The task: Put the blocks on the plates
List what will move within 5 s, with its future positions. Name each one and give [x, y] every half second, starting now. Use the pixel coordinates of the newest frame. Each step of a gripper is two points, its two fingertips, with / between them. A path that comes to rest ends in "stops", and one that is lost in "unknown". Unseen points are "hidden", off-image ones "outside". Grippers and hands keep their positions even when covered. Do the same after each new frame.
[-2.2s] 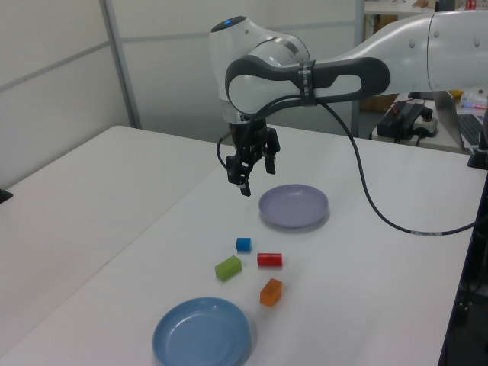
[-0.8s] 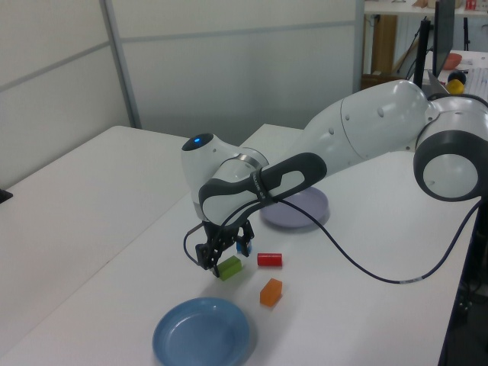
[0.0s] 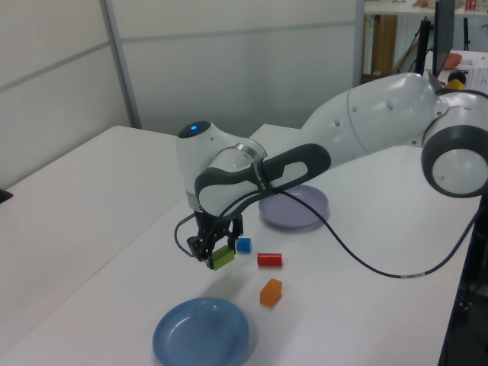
green block: [222, 257] [197, 304] [190, 322] stops
gripper: [232, 254]/[212, 267] [210, 302]/[191, 323] [196, 310]/[177, 331] [209, 299]/[185, 330] [239, 266]/[224, 295] [274, 263]/[261, 291] [280, 264]/[268, 292] [266, 272]/[255, 302] [267, 288]/[257, 318] [267, 282]/[261, 304] [269, 273]/[265, 302]

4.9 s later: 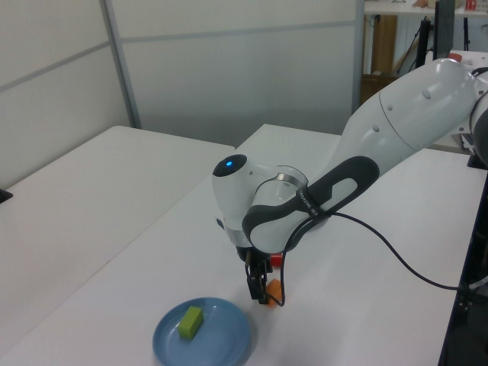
orange block: [272, 293] [272, 291] [272, 291] [272, 291] [272, 291] [273, 292] [268, 281] [244, 292] [229, 313] [223, 330] [223, 330]
gripper: [268, 273]/[264, 302] [274, 263]/[259, 290] [271, 256]/[253, 282] [273, 256]/[253, 279] [272, 272]/[254, 298] [280, 279]/[265, 305] [278, 286]/[269, 301] [247, 281]/[239, 298] [230, 320]/[221, 339] [229, 287]/[213, 318] [259, 238]/[247, 264]

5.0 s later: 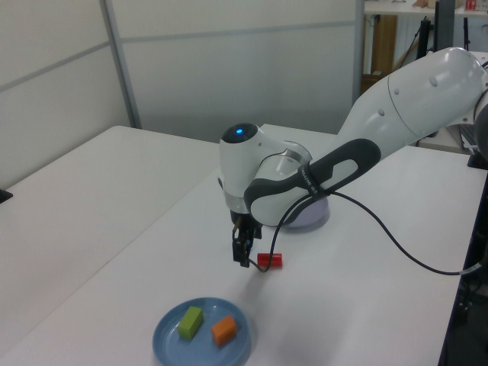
red cylinder block: [269, 259] [270, 258] [280, 241] [297, 200] [298, 206] stops
blue cylinder block: [243, 245] [243, 245] [243, 245] [243, 245] [243, 245] [243, 245] [243, 244] [242, 243] [240, 244] [246, 232] [280, 185]
gripper: [257, 239]/[245, 265] [268, 254]/[262, 270] [276, 241]/[273, 250] [301, 195]/[298, 203] [297, 202]/[294, 210] [278, 200]/[270, 219] [264, 226]/[253, 248] [254, 239]/[245, 256] [244, 245]/[237, 259] [243, 240]/[237, 249] [283, 188]/[276, 195]

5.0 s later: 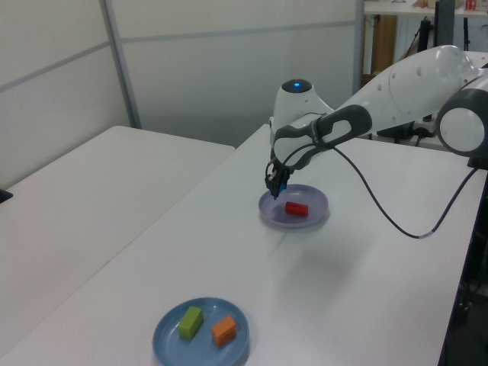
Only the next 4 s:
blue cylinder block: [280, 185] [277, 201] stops
gripper: [283, 188]/[276, 195] [288, 192]/[279, 202] [282, 178]/[264, 195] [281, 159]/[260, 179] [283, 159]/[262, 179] [284, 160]/[263, 180] [285, 158]/[264, 179] stops

